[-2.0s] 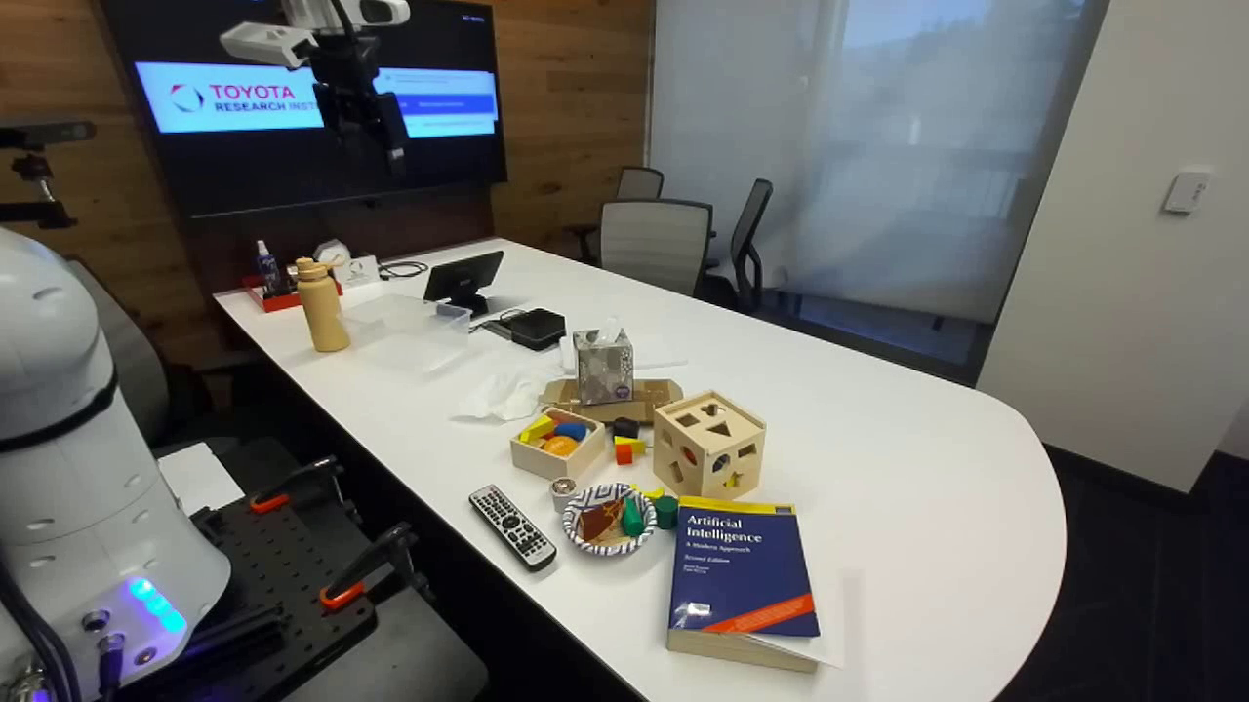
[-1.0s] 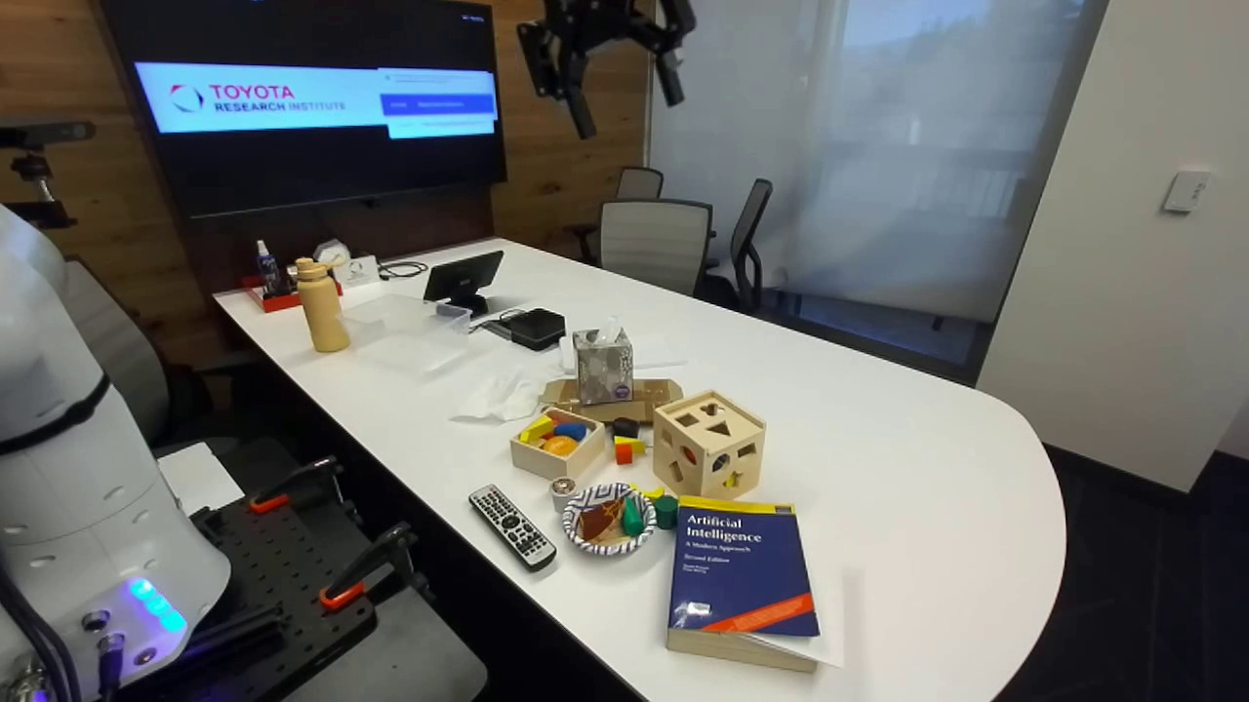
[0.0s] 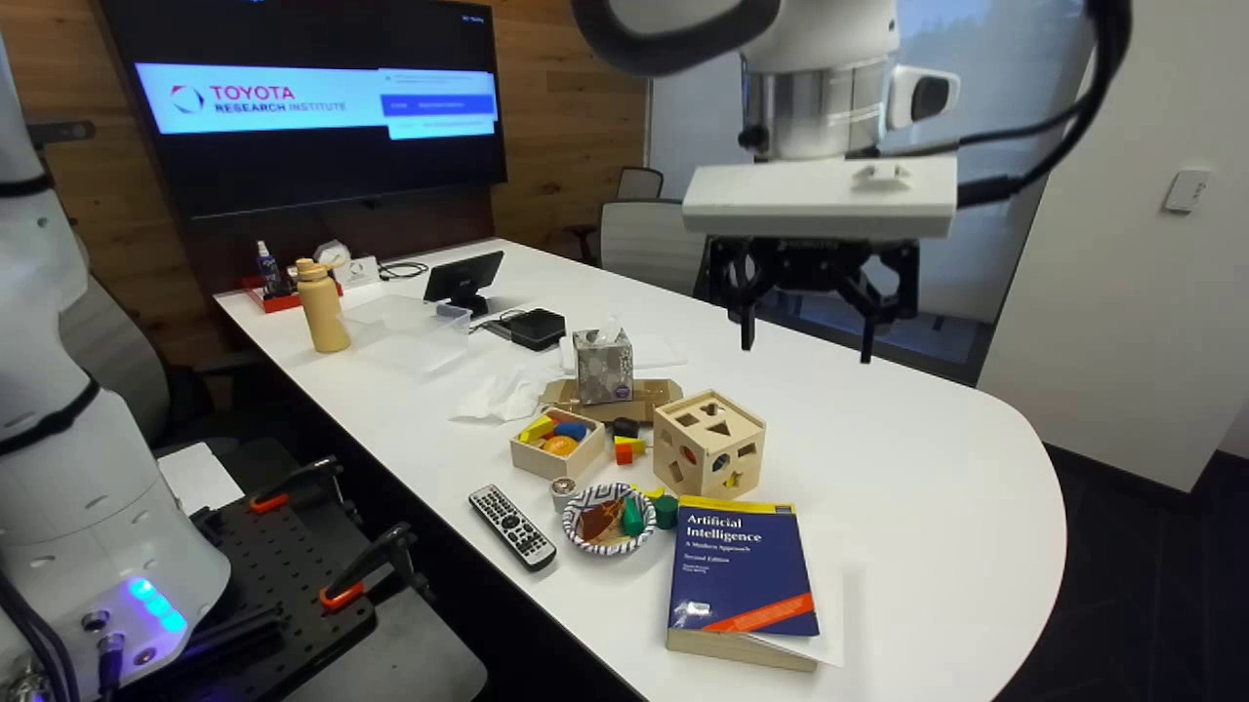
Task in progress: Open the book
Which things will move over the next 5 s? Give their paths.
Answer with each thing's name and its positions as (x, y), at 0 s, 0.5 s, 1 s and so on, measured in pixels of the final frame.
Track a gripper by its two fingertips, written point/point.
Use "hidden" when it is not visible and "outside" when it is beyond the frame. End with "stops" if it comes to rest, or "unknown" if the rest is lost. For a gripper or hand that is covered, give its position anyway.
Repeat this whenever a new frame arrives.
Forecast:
gripper: (865, 355)/(757, 347) (872, 411)/(766, 397) (867, 419)/(764, 404) (863, 477)/(773, 455) (843, 538)/(766, 509) (834, 591)/(764, 557) (825, 607)/(759, 574) (810, 618)/(747, 583) (801, 608)/(741, 572) (823, 603)/(760, 570) (811, 614)/(749, 582)

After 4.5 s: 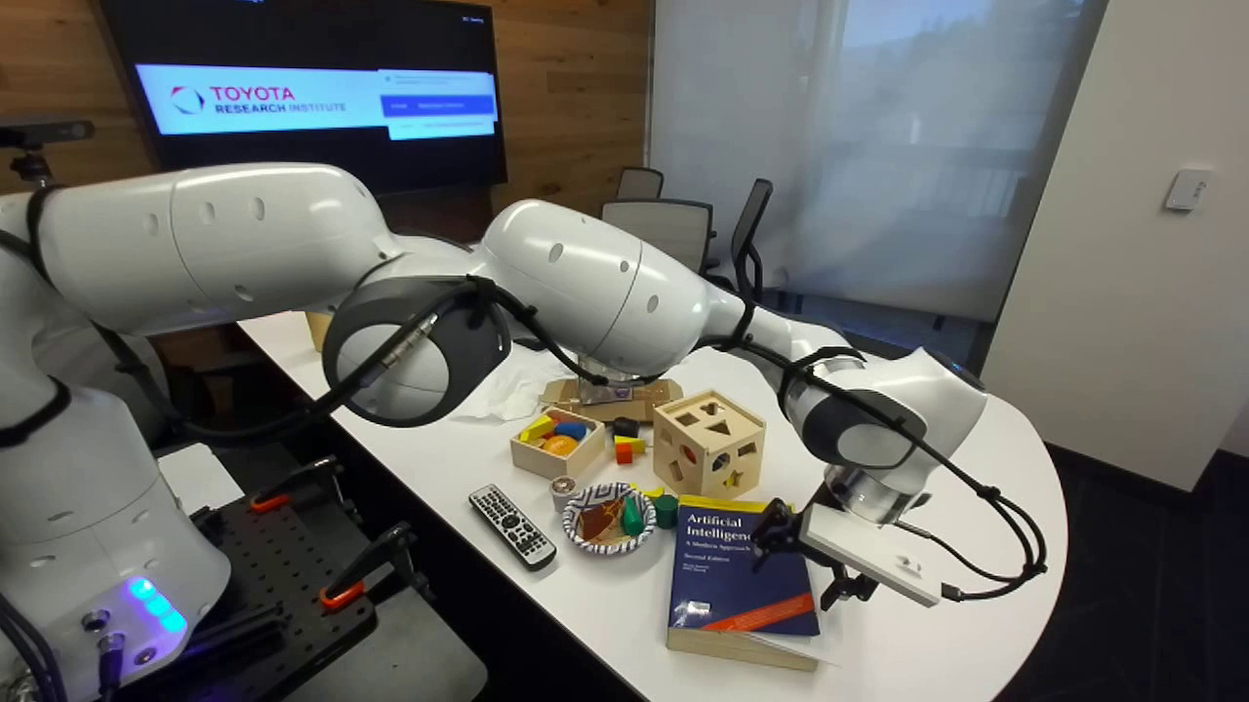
blue Artificial Intelligence textbook: (742, 579) (742, 579) (742, 579) (742, 579) (741, 577) (740, 575) (740, 574) (729, 570) (713, 569) (701, 570) (692, 571)
gripper: (822, 603)/(759, 571) (810, 614)/(749, 582) (778, 596)/(722, 561) (762, 581)/(709, 546) (750, 544)/(700, 512) (723, 530)/(678, 498) (698, 511)/(657, 477) (668, 492)/(633, 457) (638, 488)/(609, 450) (610, 506)/(586, 466) (594, 520)/(570, 484)

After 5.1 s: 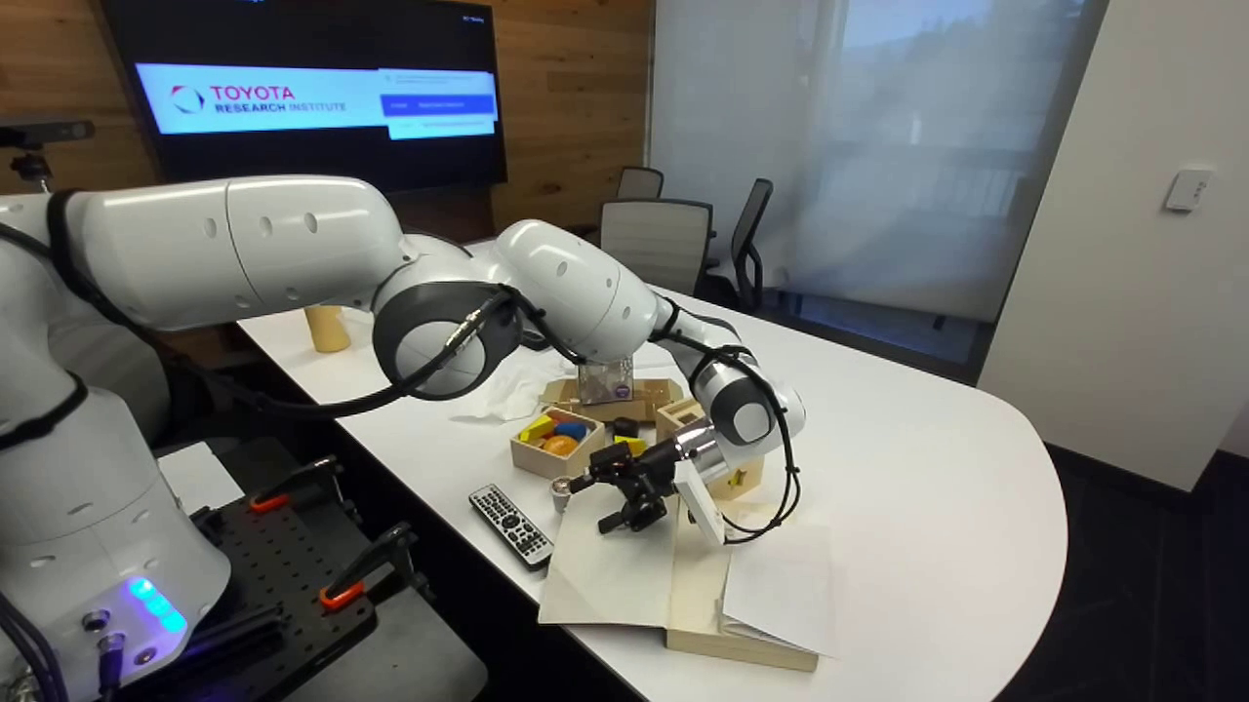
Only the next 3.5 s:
gripper: (599, 527)/(573, 493) (613, 530)/(583, 496) (644, 512)/(609, 481) (711, 489)/(666, 462) (752, 477)/(701, 451) (745, 476)/(694, 451) (732, 477)/(680, 452) (724, 474)/(671, 449)

